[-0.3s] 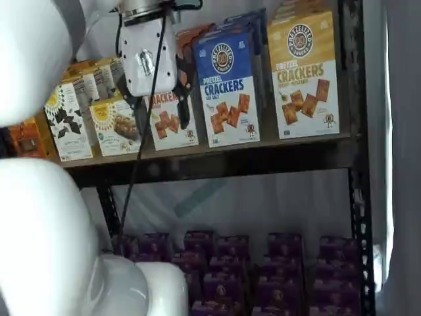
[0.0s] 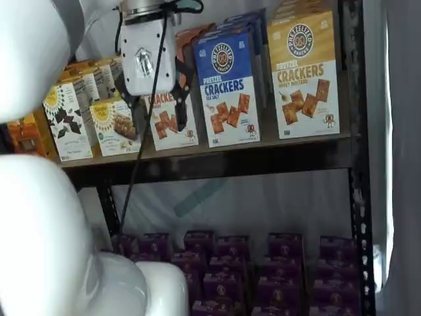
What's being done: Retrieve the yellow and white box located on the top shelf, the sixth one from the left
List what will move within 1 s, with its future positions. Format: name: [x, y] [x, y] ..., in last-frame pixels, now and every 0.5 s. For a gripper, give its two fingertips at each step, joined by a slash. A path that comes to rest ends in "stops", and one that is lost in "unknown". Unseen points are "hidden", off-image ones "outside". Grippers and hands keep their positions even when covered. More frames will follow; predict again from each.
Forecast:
robot gripper: [140, 136]/[180, 130] [164, 129]/[205, 117] [201, 109]/[242, 95]

